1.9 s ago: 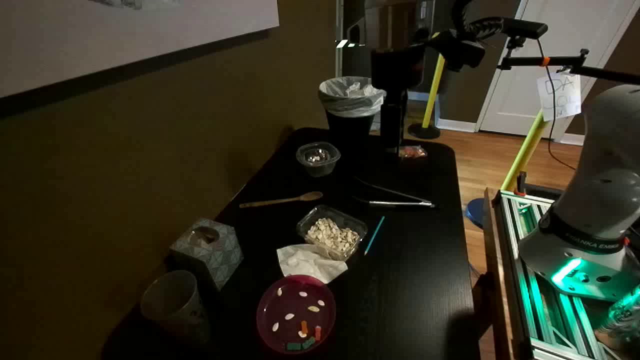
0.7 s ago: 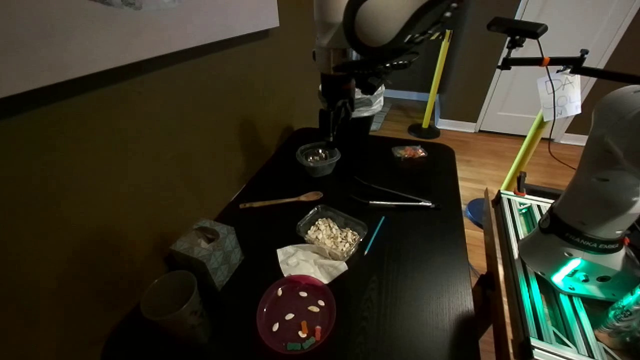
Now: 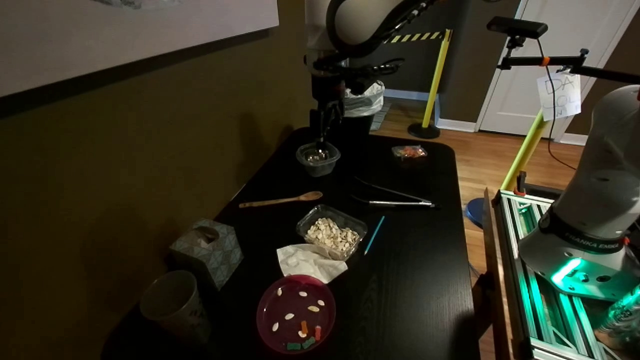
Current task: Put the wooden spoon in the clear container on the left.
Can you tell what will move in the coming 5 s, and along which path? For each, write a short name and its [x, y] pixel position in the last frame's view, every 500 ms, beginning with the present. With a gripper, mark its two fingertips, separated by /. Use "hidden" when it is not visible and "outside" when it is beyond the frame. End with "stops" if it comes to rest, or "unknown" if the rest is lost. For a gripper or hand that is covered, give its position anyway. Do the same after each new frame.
gripper: [336, 134]/[323, 149] [332, 134]/[318, 149] [320, 169]/[309, 185] [308, 181]/[297, 196] [306, 181]/[295, 196] [295, 176]/[287, 191] [297, 186]/[293, 200] [288, 183]/[285, 199] [297, 187]/[296, 205] [296, 192]/[296, 206] [297, 193]/[296, 196]

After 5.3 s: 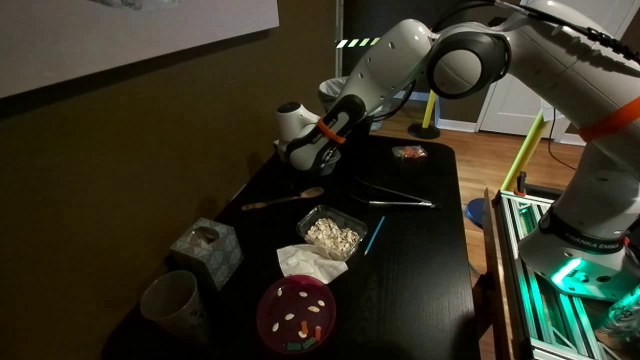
gripper: [299, 194]/[299, 194] [302, 197]/[300, 204] [301, 196]/[302, 207] [293, 195]/[300, 209] [297, 193]/[303, 204] [302, 198]/[305, 202] [303, 200]/[304, 202] [294, 197]/[294, 197] [294, 188]/[294, 192] [295, 188]/[297, 195] [293, 191]/[298, 201]

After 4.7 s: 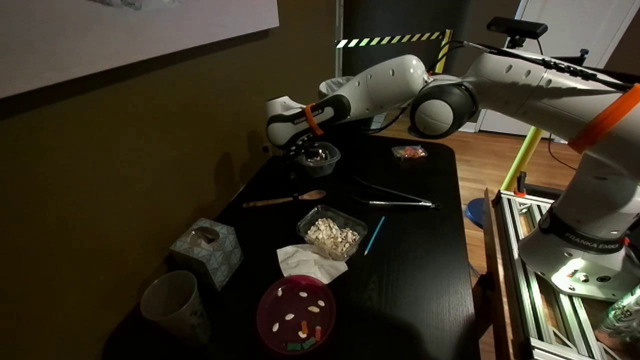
gripper: [294, 190]/[298, 199] [293, 192]/[299, 201] [294, 194]/[298, 201] [294, 197]/[295, 199] [285, 186]/[286, 189] [285, 176]/[287, 180] [284, 187]/[289, 198] [286, 188]/[291, 198] [288, 193]/[294, 203] [288, 197]/[291, 202] [287, 196]/[288, 199]

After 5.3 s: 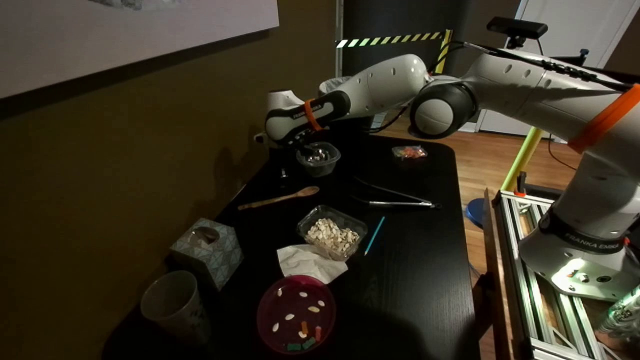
wooden spoon: [281, 198] [281, 198] [281, 198] [281, 198] [281, 198] [281, 198] [280, 197] [278, 196] [278, 177] [279, 153] [281, 137]
gripper: [282, 189]/[283, 191] [284, 187]/[285, 190] [283, 188]/[287, 198] [284, 187]/[290, 199] [287, 189]/[293, 201] [286, 189]/[292, 201] [286, 191]/[289, 198] [287, 193]/[288, 196] [282, 176]/[283, 178] [288, 151]/[287, 153] [289, 138]/[286, 139]

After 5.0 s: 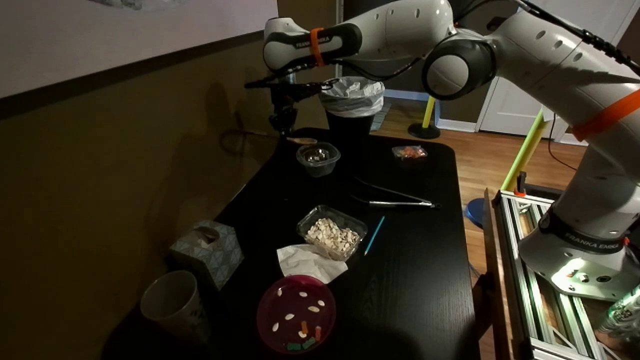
wooden spoon: [281, 137] [293, 136] [304, 140] [309, 151] [315, 162] [317, 172] [316, 181] [314, 189] [315, 194] [311, 197] [313, 202]
gripper: [289, 138]/[286, 139] [299, 131]/[296, 132] [308, 141]/[305, 142] [315, 164]/[312, 165] [320, 168]/[317, 169] [324, 172]/[321, 173] [323, 173]/[319, 174] [317, 192]/[313, 194] [323, 205]/[319, 207] [316, 206]/[312, 208] [321, 211]/[318, 213]

